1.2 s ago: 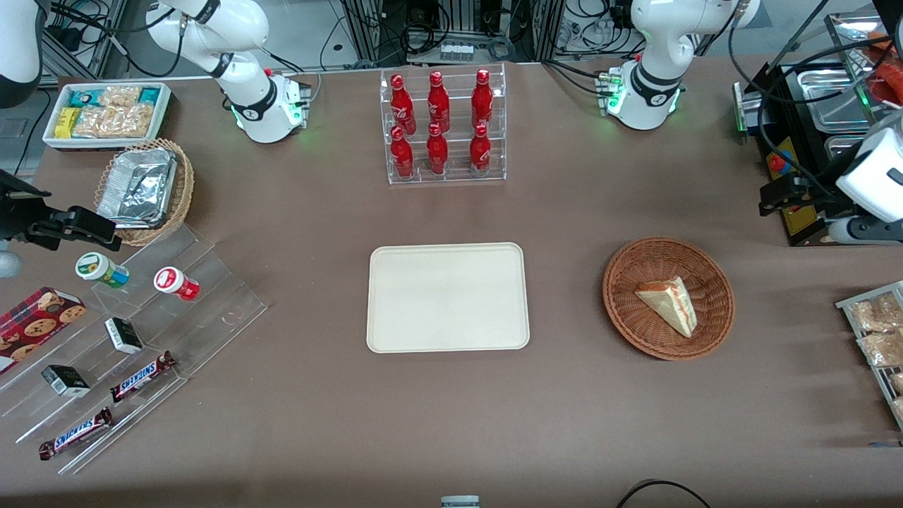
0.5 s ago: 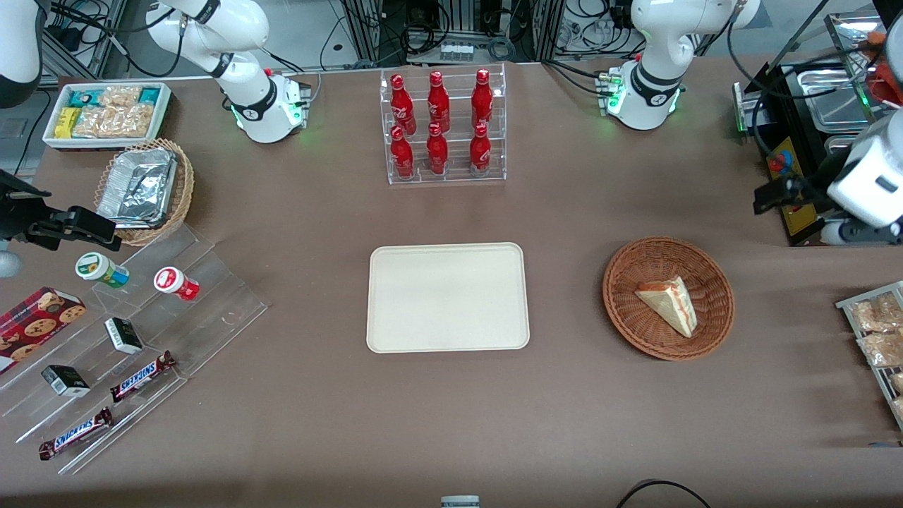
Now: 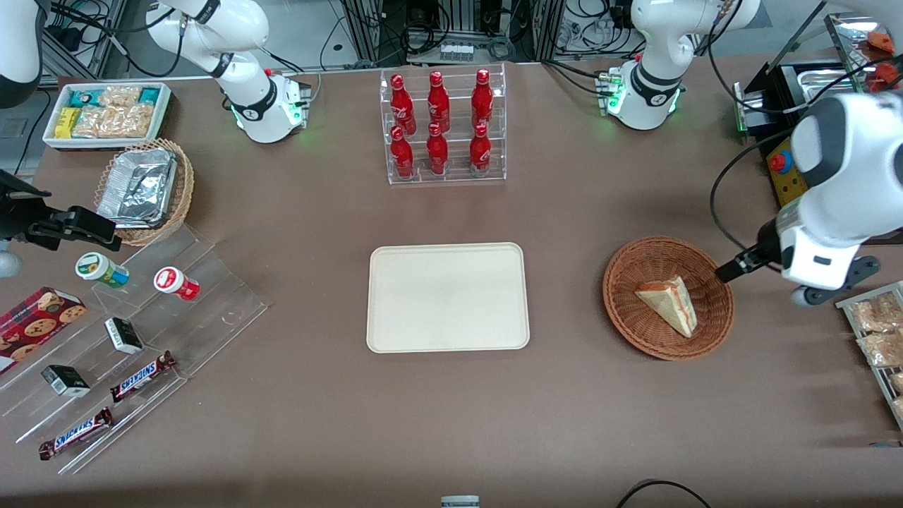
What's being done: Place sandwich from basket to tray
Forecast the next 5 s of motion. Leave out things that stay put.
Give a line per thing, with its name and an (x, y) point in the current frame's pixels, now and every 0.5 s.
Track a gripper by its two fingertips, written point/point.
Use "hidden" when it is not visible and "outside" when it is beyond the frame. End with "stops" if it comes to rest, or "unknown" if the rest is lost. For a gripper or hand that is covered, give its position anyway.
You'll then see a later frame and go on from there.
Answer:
wedge sandwich: (670, 303) (670, 303) (670, 303) (669, 302) (656, 294) (595, 278) (502, 287) (462, 292) (453, 297) stops
gripper: (721, 276)/(759, 254) (680, 299)/(707, 273) (664, 302)/(688, 278) (670, 303)/(681, 291) (667, 286)/(672, 282) (597, 257)/(603, 254) (489, 259)/(496, 257) (449, 278)/(455, 278) (449, 285)/(454, 285) (434, 288)/(459, 288) (435, 286)/(475, 283)

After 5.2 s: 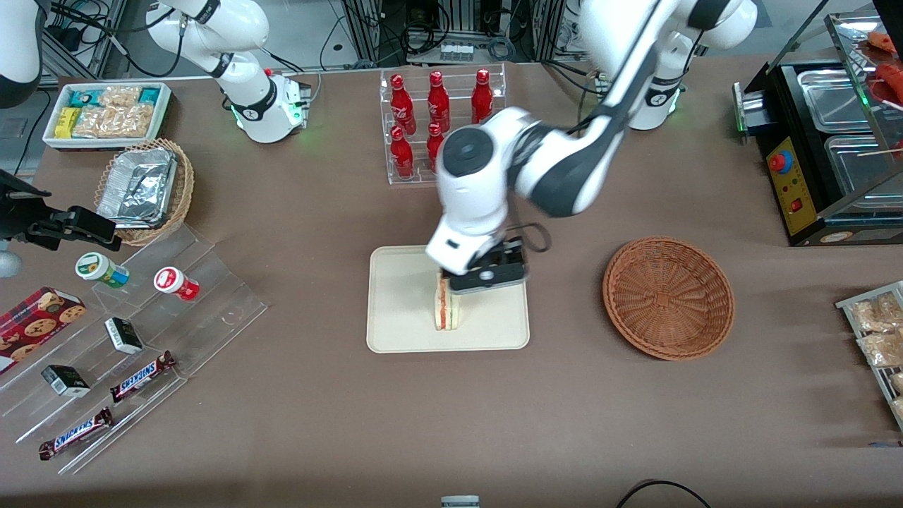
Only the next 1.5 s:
gripper: (462, 282)/(507, 274) (568, 251)/(621, 234) (694, 228)/(753, 214) (762, 181)/(823, 178)

